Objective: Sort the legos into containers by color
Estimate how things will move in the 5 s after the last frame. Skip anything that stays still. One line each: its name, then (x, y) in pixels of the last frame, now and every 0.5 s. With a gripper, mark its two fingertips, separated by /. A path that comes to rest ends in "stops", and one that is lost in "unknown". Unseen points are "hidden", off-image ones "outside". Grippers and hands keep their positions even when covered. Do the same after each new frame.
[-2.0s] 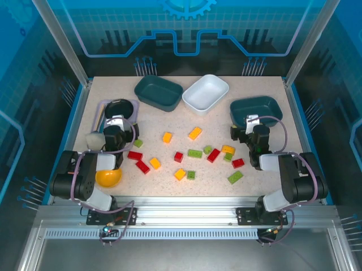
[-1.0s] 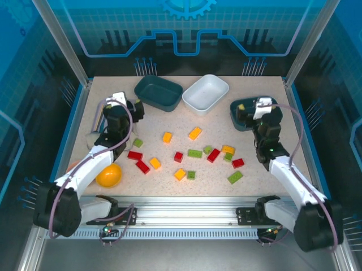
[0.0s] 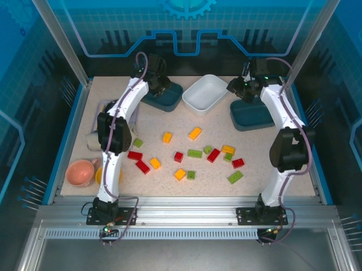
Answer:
dark teal container: (158, 93) (158, 95) (157, 102) (157, 102) (157, 102) (159, 104) (165, 110) (162, 110) stops
white container: (205, 94) (205, 94) (204, 95) (201, 97) (198, 100) (198, 100) (203, 103) (197, 106) stops
dark teal container: (256, 113) (256, 113) (256, 113) (256, 113) (256, 113) (256, 113) (256, 113) (256, 113) (257, 113) (263, 112) (238, 111)
robot's left gripper: (162, 91)/(168, 86) (164, 101)/(167, 99) (157, 114)/(160, 113) (148, 114)/(151, 113) (152, 104)/(155, 102) (167, 109)/(169, 108) (171, 123)/(171, 123) (163, 112)/(167, 111) (160, 108)/(166, 105) (157, 114)/(164, 110) (155, 121)/(162, 118)
robot's right gripper: (229, 90)/(237, 95) (212, 96)/(218, 100) (210, 102)/(216, 107) (213, 107)/(214, 108) (212, 107)/(213, 107) (213, 106)/(214, 106) (215, 110)/(216, 110) (218, 98)/(227, 101) (244, 95)/(252, 102) (245, 102)/(246, 102) (215, 111)/(216, 111)

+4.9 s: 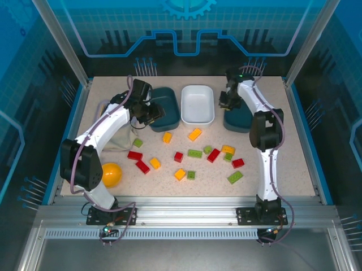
dark teal container: (240, 111) (234, 111) (230, 112) stops
red lego brick: (238, 163) (238, 163) (238, 163) (238, 163) (238, 163) (237, 159) (232, 129) (230, 116) hidden hidden (228, 118)
robot's left gripper: (155, 119)/(162, 116) (154, 122)/(161, 118) (155, 122)/(163, 119) (175, 135)/(187, 132) (186, 141)/(197, 140) (186, 142)/(198, 141) (187, 135)/(199, 133) (170, 128)/(182, 122) (145, 142)/(157, 134) (132, 149)/(142, 140) (134, 147)/(142, 139)
robot's right gripper: (224, 109)/(225, 109) (214, 111)/(215, 111) (215, 109)/(224, 111) (240, 145)/(250, 153) (236, 155)/(244, 165) (236, 159)/(240, 167) (236, 132)/(240, 135) (227, 115)/(232, 117) (221, 108)/(231, 111) (182, 137)/(192, 134) (178, 136)/(188, 133)

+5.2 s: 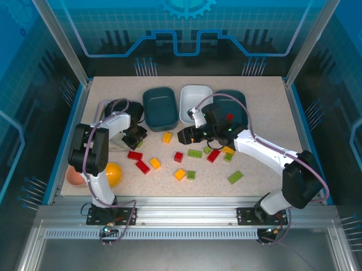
small green lego brick: (139, 143) (143, 134) (154, 112) (161, 112) hidden hidden (161, 111) stops
rounded yellow lego brick: (228, 150) (228, 150) (228, 150) (228, 150) (228, 150) (228, 150) (228, 150) (228, 151) (230, 154) (231, 156) (224, 141)
robot's left gripper: (135, 147)/(141, 141) (140, 139)/(144, 134) (155, 110)/(160, 106) (156, 116)/(165, 111) (152, 109)/(164, 102) (150, 141)/(162, 135) (152, 140)/(164, 133) (152, 139)/(164, 133) (152, 138)/(165, 132) (153, 138)/(166, 132) (161, 135)/(173, 129)
robot's right gripper: (178, 136)/(188, 133) (185, 128)/(196, 126) (202, 122)/(213, 124) (224, 137)/(236, 142) (226, 138)/(238, 141) (221, 147)/(235, 142) (219, 148)/(231, 143) (220, 151)/(230, 148) (223, 156)/(232, 154) (225, 158)/(234, 156) (228, 145)/(233, 144)

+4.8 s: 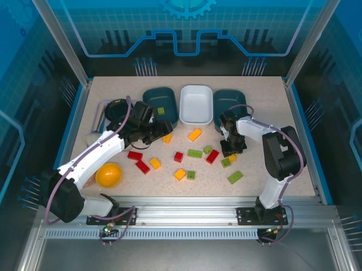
rounded yellow lego brick: (232, 155) (212, 119) (199, 115) (194, 114) (194, 114) (194, 114) (194, 114) (194, 114) hidden hidden hidden
yellow lego brick: (167, 137) (167, 137) (167, 137) (167, 137) (167, 137) hidden hidden (173, 134) (187, 125) (201, 116) (204, 115)
robot's left gripper: (158, 136)/(170, 130) (161, 122)/(172, 115) (151, 118)/(162, 109) (142, 128)/(153, 120) (141, 144)/(152, 137) (145, 150)/(157, 145) (158, 141)/(173, 140) (166, 136)/(171, 136) (178, 118)/(184, 118) (200, 109)/(205, 108) (198, 110)/(208, 107)
robot's right gripper: (228, 156)/(233, 155) (208, 119)/(213, 118) (193, 112)/(198, 112) (189, 104)/(200, 104) (201, 134)/(211, 132) (199, 151)/(209, 147) (195, 145)/(211, 143) (200, 141)/(215, 140) (208, 127)/(222, 128) (219, 107)/(231, 113) (219, 114)/(232, 120)

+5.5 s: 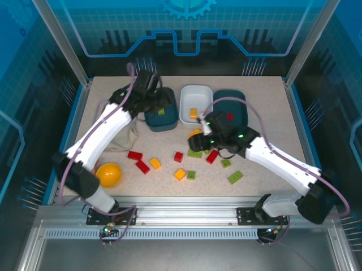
long red lego brick: (135, 155) hidden hidden hidden hidden hidden (234, 120) stops
robot's left gripper: (159, 106)/(171, 100) (105, 154)/(119, 145) (90, 165)/(106, 155) (90, 164)/(106, 155) (128, 150)/(142, 144) (169, 131)/(181, 126) (172, 130)/(185, 125) (171, 129)/(183, 125) (169, 136)/(181, 130) (187, 153)/(196, 143) (193, 158)/(198, 148)
robot's right gripper: (192, 142)/(204, 138) (138, 159)/(149, 149) (132, 162)/(144, 150) (136, 155)/(140, 151) (163, 133)/(168, 130) (231, 111)/(237, 112) (233, 120)/(239, 121) (228, 116)/(239, 119) (211, 110)/(224, 110) (211, 150)/(223, 146) (216, 155)/(228, 151)

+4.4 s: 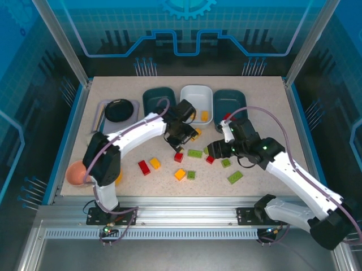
long green lego brick: (195, 154) (195, 154) (195, 153) (192, 145) (162, 116) (158, 119) stops
robot's left gripper: (183, 149)/(193, 140) (193, 158)/(199, 147) (194, 157)/(197, 151) (190, 148)/(193, 143) (159, 119)/(164, 115) (155, 120)/(160, 117) (153, 117)/(163, 111) (145, 127)/(159, 119) (139, 139)/(152, 132) (139, 142)/(152, 135) (138, 143)/(152, 137)
robot's right gripper: (210, 148)/(222, 145) (215, 154)/(227, 150) (216, 156)/(228, 152) (215, 154)/(227, 151) (205, 133)/(216, 132) (206, 127)/(217, 129) (200, 135)/(212, 137) (181, 135)/(198, 137) (184, 135)/(199, 139) (190, 136)/(197, 138) (191, 144)/(197, 145)

